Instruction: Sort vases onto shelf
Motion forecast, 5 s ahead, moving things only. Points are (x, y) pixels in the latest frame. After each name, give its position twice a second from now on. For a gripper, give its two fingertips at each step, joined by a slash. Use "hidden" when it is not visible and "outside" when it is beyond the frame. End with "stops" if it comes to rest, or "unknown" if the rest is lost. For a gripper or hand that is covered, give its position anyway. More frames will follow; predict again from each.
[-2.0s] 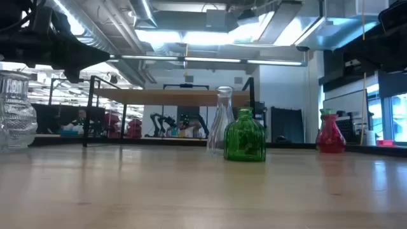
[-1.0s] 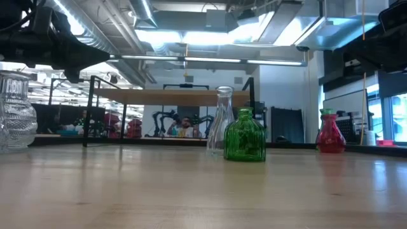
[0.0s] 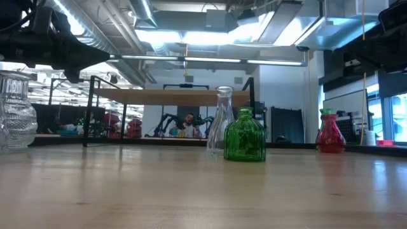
robot's left gripper: (109, 57)/(109, 57) (109, 57)/(109, 57) (109, 57)/(109, 57) (109, 57)/(109, 57) (108, 34)/(108, 34) (102, 11)/(102, 11) (101, 7)/(101, 7) stops
robot's right gripper: (349, 50)/(349, 50) (349, 50)/(349, 50) (349, 50)/(349, 50) (347, 47)/(347, 47) (325, 34)/(325, 34) (306, 34)/(306, 34) (280, 36)/(280, 36) (312, 46)/(312, 46) outside outside outside

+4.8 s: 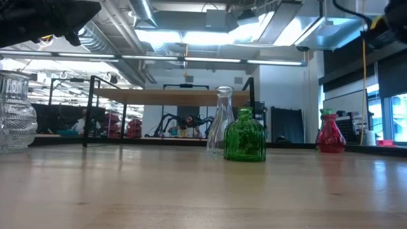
wide-mouthed clear glass vase: hidden hidden hidden (400, 118) (394, 117) stops
robot's right gripper: outside outside outside (400, 92)/(400, 92) (383, 83)/(381, 87) (307, 47)/(306, 54) (261, 73)/(260, 80) (239, 95)/(238, 102) (239, 98)/(239, 103) (237, 98)/(239, 105) (228, 107)/(230, 114)

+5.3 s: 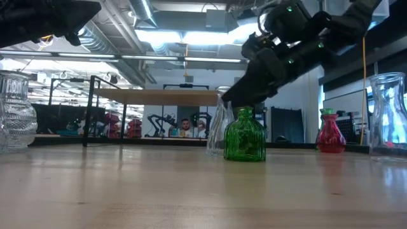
small clear glass vase: (223, 122) (223, 122) (223, 122) (223, 122) (214, 101) (222, 56) (229, 45) (234, 61) (230, 73) (229, 78) (228, 79)
robot's right gripper: (221, 100)/(223, 107) (214, 104)/(216, 110) (212, 107)/(213, 110) (212, 107)/(213, 109) (202, 86)/(203, 89) (216, 33)/(217, 36) (221, 30)/(223, 32) (226, 51)/(228, 53) (222, 63)/(224, 64) (222, 69)/(225, 70) (221, 72)/(224, 74)

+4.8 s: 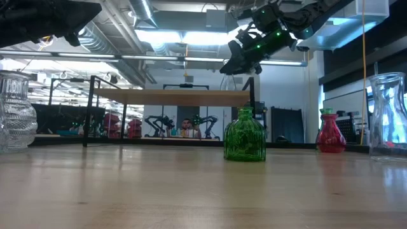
robot's right gripper: (221, 72)/(224, 74) (221, 72)/(224, 74) (221, 74)/(227, 77) (235, 49)/(241, 53) (268, 17)/(270, 27) outside/(314, 7) (377, 24)/(369, 38) (391, 49)/(386, 58) (393, 51)/(384, 64) (398, 76)/(387, 86) (394, 82)/(389, 86)

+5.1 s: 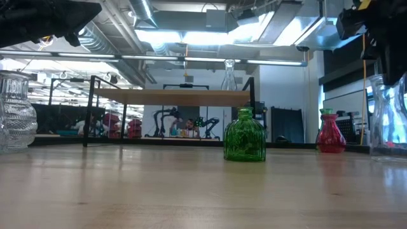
wide-mouthed clear glass vase: (390, 118) (372, 118) (326, 103) (284, 81) (235, 41) (236, 67) (238, 69) stops
robot's right gripper: (392, 83)/(390, 85) (370, 80)/(370, 80) (332, 68)/(332, 68) (291, 43)/(291, 43) (245, 17)/(245, 17) (241, 41)/(241, 41) (245, 43)/(245, 43) (246, 46)/(246, 46) (244, 46)/(244, 46) (244, 48)/(244, 48) (240, 46)/(240, 47)

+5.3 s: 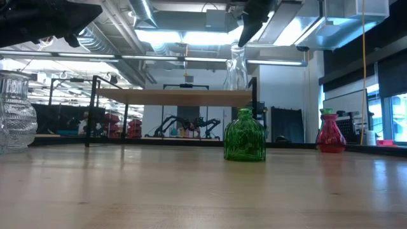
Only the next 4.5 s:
robot's left gripper: (102, 9)/(102, 9) (102, 9)/(102, 9) (102, 9)/(102, 9) (102, 9)/(102, 9) (101, 7)/(101, 7) (101, 2)/(101, 2) (125, 14)/(125, 14) outside (140, 3)/outside (140, 18)/(143, 10)
robot's right gripper: (239, 46)/(239, 46) (237, 48)/(237, 48) (233, 48)/(235, 47) (228, 44)/(229, 43) outside outside outside/(240, 1) outside (254, 10)/(242, 15) (255, 12)/(242, 16)

